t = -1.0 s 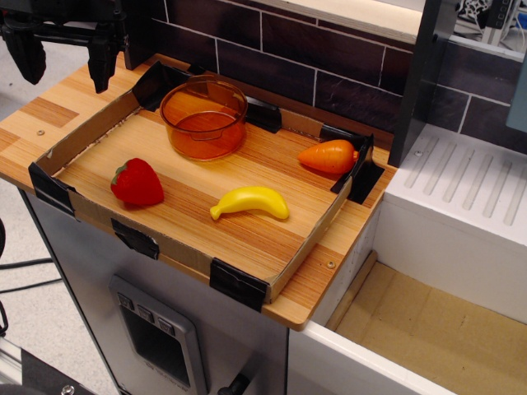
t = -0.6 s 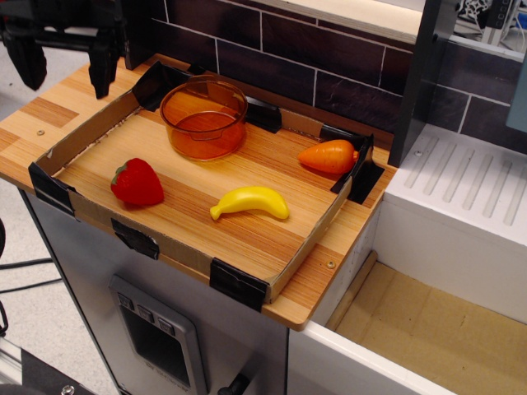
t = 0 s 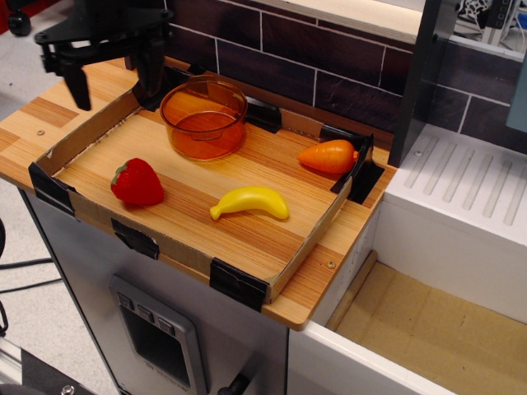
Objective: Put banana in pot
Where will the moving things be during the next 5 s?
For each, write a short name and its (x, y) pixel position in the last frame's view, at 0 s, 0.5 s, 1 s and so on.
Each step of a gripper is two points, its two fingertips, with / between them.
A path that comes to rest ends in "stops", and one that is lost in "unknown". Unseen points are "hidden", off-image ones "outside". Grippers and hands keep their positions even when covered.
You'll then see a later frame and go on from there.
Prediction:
yellow toy banana: (251, 200) (251, 200) (251, 200) (251, 200) (253, 201) (256, 189) (240, 157) (207, 98) (169, 73) (192, 104) (202, 129)
black robot gripper: (86, 109)/(152, 96) (151, 140)/(203, 111) (226, 187)/(274, 157) (245, 218)/(290, 193) (244, 221)/(287, 199) (256, 209)/(279, 196) (242, 174)/(267, 160) (210, 115)/(235, 102) (172, 89)/(196, 76) (188, 96)/(219, 74) (195, 85)/(231, 56)

